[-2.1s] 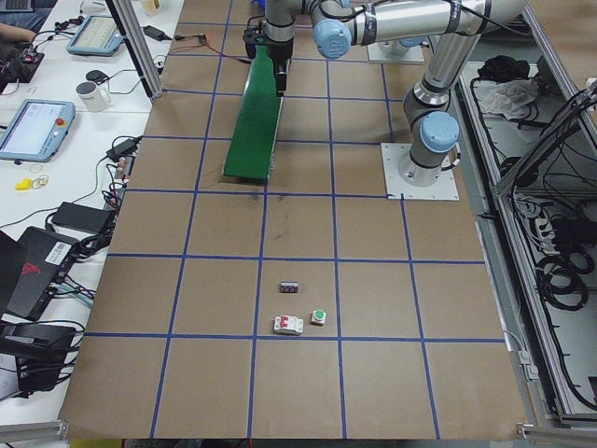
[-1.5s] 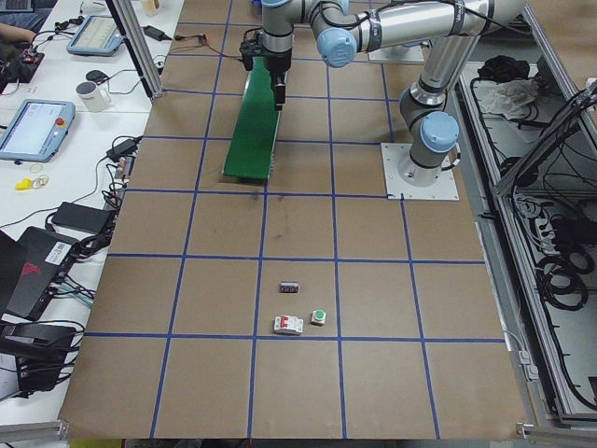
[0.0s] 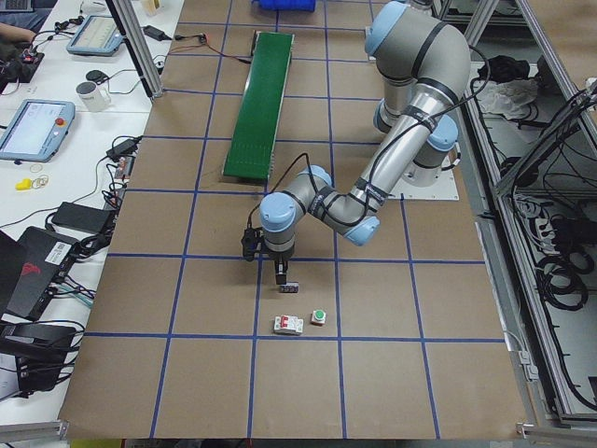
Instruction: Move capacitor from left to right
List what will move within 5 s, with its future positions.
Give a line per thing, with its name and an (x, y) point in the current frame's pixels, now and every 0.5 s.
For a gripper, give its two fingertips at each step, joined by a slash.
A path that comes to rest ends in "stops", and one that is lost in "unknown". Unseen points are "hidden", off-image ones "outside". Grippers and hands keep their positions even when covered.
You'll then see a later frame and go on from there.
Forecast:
dark cylindrical capacitor: (289, 287) (289, 287) (289, 287) (283, 272) (275, 251) (266, 228) (250, 173) (242, 154) (240, 157) (242, 159) (245, 158)
robot's left gripper: (283, 279)/(283, 252) (287, 288)/(287, 261) (291, 295)/(290, 268) (294, 294)/(294, 279) (293, 289)/(293, 279) (268, 233)/(270, 224) (252, 169)/(254, 162) (242, 162)/(244, 155) (242, 165)/(245, 158) stops
robot's right gripper: outside outside outside outside outside outside outside outside outside (288, 2)/outside (279, 15)/(279, 2)

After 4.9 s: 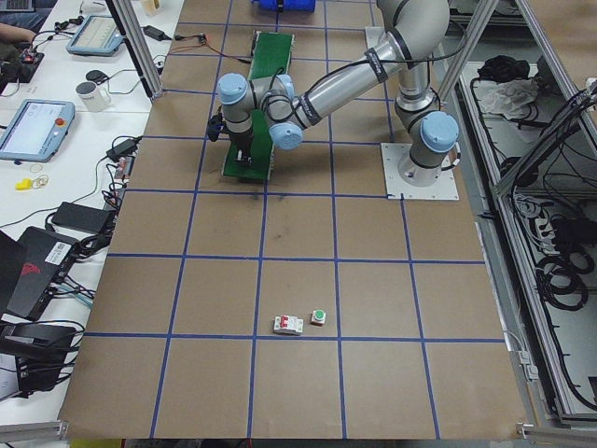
dark cylindrical capacitor: (244, 160) (246, 151) (248, 142) (250, 134) (251, 125) (253, 117) (255, 109) (256, 101) (258, 93) (260, 86) hidden
robot's left gripper: (247, 166)/(249, 159) (246, 153)/(250, 134) (254, 139)/(257, 119) (263, 127)/(265, 107) (268, 125)/(269, 107) (269, 121)/(270, 102) (270, 114)/(269, 94) stops
robot's right gripper: (281, 13)/outside (275, 25)/(276, 12) (275, 35)/(277, 25) (272, 40)/(274, 32) (272, 44)/(273, 36) stops

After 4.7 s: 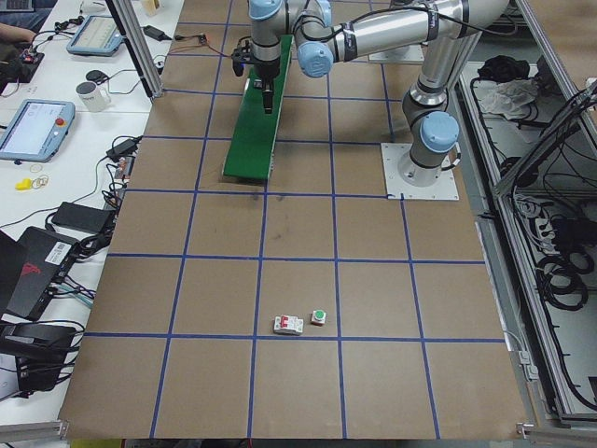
robot's right gripper: (274, 48)/(273, 41) (272, 48)/(273, 41) (271, 48)/(273, 41) (270, 49)/(274, 42) (270, 52)/(274, 45) (270, 52)/(274, 46) (271, 47)/(271, 42) (265, 31)/(265, 26) outside outside outside

